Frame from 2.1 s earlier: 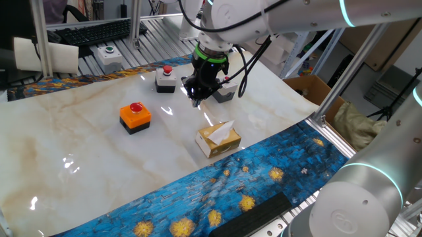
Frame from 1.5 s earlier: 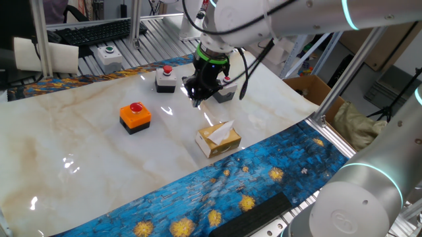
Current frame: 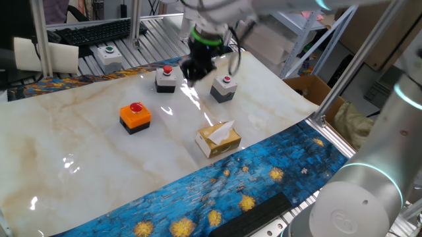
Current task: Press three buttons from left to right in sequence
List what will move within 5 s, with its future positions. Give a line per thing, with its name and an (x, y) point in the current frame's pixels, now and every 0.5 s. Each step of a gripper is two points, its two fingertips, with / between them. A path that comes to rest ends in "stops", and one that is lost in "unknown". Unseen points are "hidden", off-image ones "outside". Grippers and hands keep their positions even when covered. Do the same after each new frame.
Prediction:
gripper: (189, 89)/(189, 89) (187, 78)/(187, 78) (193, 77)/(193, 77) (205, 78)/(205, 78) (220, 79)/(220, 79) (223, 81)/(223, 81) stops

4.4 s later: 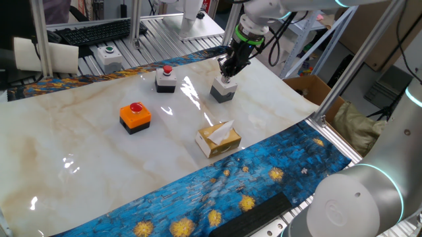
gripper: (223, 82)/(223, 82) (223, 82)/(223, 82) (223, 82)/(223, 82) (223, 81)/(223, 81) (222, 81)/(222, 81) (220, 75)/(225, 75) (220, 67)/(224, 67) (220, 62)/(225, 63) (221, 61)/(226, 61) (220, 61)/(227, 62) (214, 62)/(231, 64)

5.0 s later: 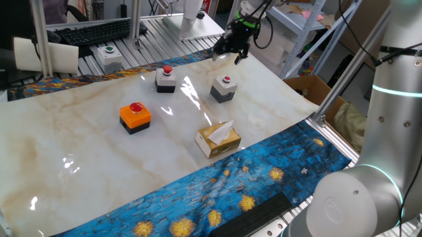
gripper: (212, 62)/(232, 66) (211, 66)/(228, 69) (208, 65)/(230, 70) (208, 66)/(229, 71) (207, 67)/(228, 72) (206, 68)/(226, 73) (205, 70)/(226, 75) (205, 71)/(225, 76) (205, 71)/(225, 77) (205, 73)/(225, 79) (206, 74)/(225, 81)

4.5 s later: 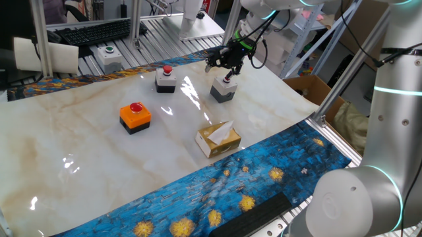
gripper: (205, 72)/(225, 79) (205, 74)/(224, 81) (205, 70)/(224, 77) (206, 67)/(227, 72) (206, 68)/(224, 72) (206, 69)/(221, 73) (206, 71)/(217, 74) (207, 72)/(211, 73) (203, 69)/(203, 69) (197, 65)/(197, 65) (190, 64)/(190, 64)

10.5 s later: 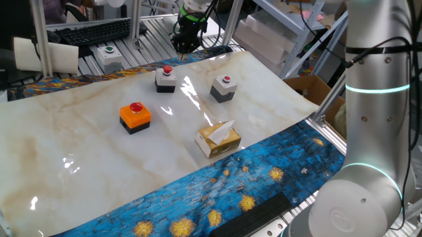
gripper: (179, 59)/(179, 59) (175, 58)/(175, 58) (173, 57)/(173, 57) (168, 54)/(168, 54) (170, 55)/(170, 55) (172, 56)/(172, 56) stops

